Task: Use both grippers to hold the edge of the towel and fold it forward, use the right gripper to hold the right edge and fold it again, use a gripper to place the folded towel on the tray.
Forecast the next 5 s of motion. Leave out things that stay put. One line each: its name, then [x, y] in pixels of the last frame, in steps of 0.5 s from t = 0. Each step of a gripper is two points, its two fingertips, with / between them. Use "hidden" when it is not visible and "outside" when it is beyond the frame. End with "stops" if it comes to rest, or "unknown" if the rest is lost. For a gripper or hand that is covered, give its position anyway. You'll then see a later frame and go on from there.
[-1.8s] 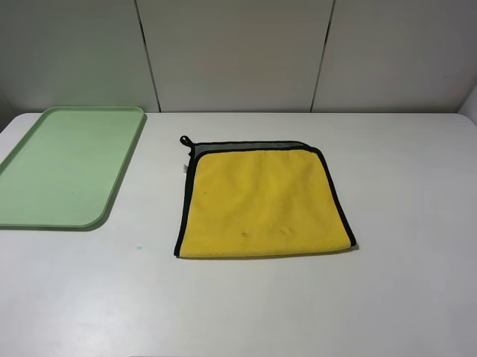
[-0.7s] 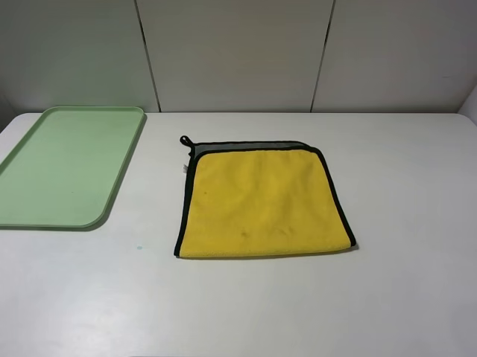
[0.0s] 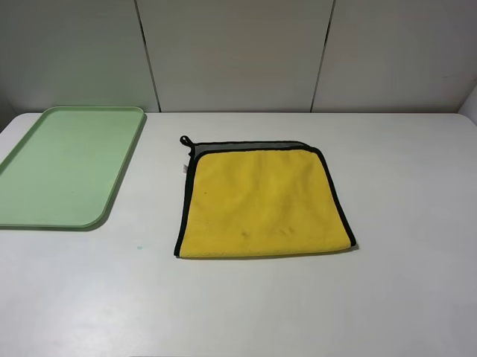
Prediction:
left gripper: outside outside outside outside [18, 138]/[27, 126] [87, 188]/[97, 180] [140, 227]/[151, 222] [160, 236]/[171, 231] [163, 239]/[175, 233] stops
right gripper: outside outside outside outside [459, 42]/[461, 60] [390, 114]/[397, 126] [325, 186]/[334, 193] [321, 200]/[330, 205] [342, 236]/[351, 240] [349, 257]/[358, 261] [349, 267]/[358, 270]

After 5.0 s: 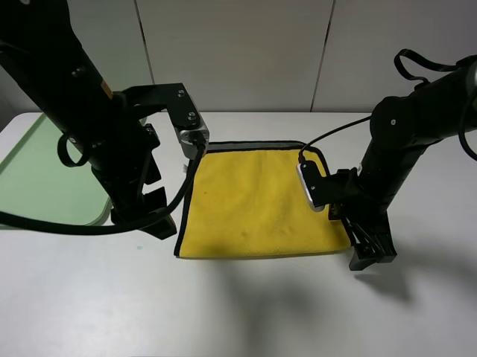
left gripper: [164, 239]/[175, 233] [171, 237]/[182, 231] [180, 238]/[191, 233] [196, 249]/[207, 245] [203, 265]/[214, 262] [203, 279]/[213, 277] [200, 282]/[210, 281] [187, 280]/[205, 274] [181, 276]/[201, 257] [180, 276]/[200, 253] [178, 263]/[196, 247]
right gripper: [350, 267]/[359, 270] [346, 264]/[355, 267] [343, 262]/[352, 265] [339, 261]/[348, 264] [337, 260]/[346, 263] [341, 268]/[349, 271] [346, 278]/[354, 281] [345, 279]/[354, 282] [335, 259]/[366, 278] [330, 249]/[368, 276] [332, 243]/[361, 261]

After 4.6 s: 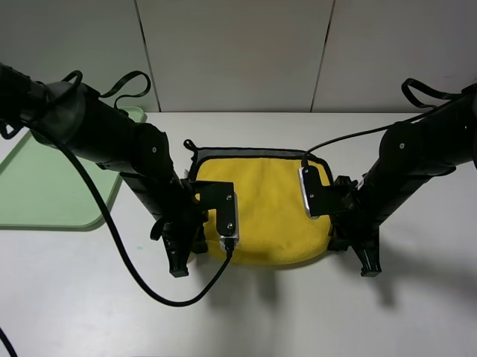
yellow towel with black trim: [262, 206] [263, 204] [265, 202] [269, 202] [271, 209] [270, 211] [273, 215] [280, 219] stops
left gripper: [180, 276]/[200, 253] [177, 260]/[195, 245] [174, 243]/[190, 237] [168, 231]/[183, 228] [154, 217]/[166, 214] [151, 203]/[162, 200] [170, 194]/[180, 191] [200, 188]/[209, 185] [210, 187]/[218, 184] [216, 190]/[221, 181] [229, 198]/[229, 169]
right gripper: [329, 248]/[367, 275] [333, 242]/[360, 258] [337, 235]/[353, 240] [348, 229]/[356, 232] [357, 228]/[364, 234] [356, 229]/[363, 234] [354, 223]/[361, 228] [352, 213]/[359, 218] [350, 213]/[358, 220] [347, 219]/[356, 226] [341, 230]/[350, 236]

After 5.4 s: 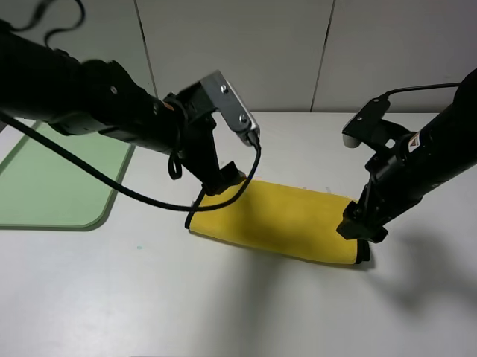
left gripper: [236, 184]/[244, 176] [237, 147]/[246, 134] [114, 154]/[123, 138] outside outside outside outside outside outside outside outside
right gripper: [338, 231]/[347, 238] [347, 233]/[356, 242] [349, 232]/[357, 242] [348, 234]/[358, 245] [343, 234]/[352, 245] [336, 232]/[345, 243] [330, 229]/[338, 241] [322, 225]/[329, 237] [322, 221]/[372, 218] [329, 217]/[391, 219] [323, 221]/[382, 224]

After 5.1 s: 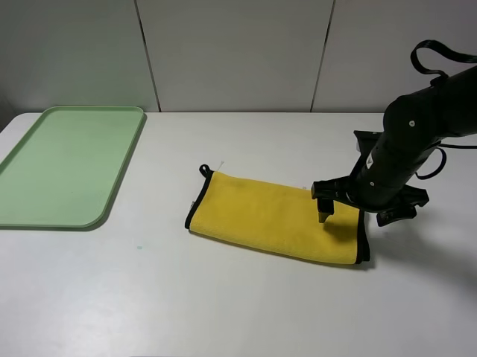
yellow towel with black trim: [279, 219] [279, 219] [281, 220] [293, 221] [311, 216] [339, 201] [363, 186] [364, 183] [355, 186] [349, 189] [347, 192]
right gripper: [322, 222]/[379, 225] [329, 228]/[381, 229] [338, 232]/[379, 231] [351, 230]/[371, 228] [367, 207]/[373, 205] [385, 167]/[389, 166] [398, 144]/[403, 144] [386, 142]/[390, 142] [362, 151]/[366, 150] [344, 158]/[363, 156] [334, 165]/[385, 160]

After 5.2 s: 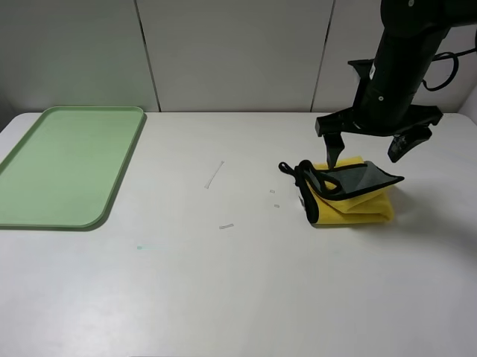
yellow towel with black trim: [346, 193] [346, 193] [346, 193] [346, 193] [346, 193] [345, 193] [345, 192] [345, 192] [341, 193] [326, 188] [323, 187]
right gripper: [331, 167]/[393, 161] [356, 163]/[419, 163] [381, 158]/[445, 165] [372, 182]/[431, 187] [381, 183]/[420, 184] [387, 188]/[404, 190] [391, 183]/[396, 184] [385, 164]/[390, 165] [349, 156]/[354, 157] [308, 157]/[322, 156] [287, 161]/[337, 157]

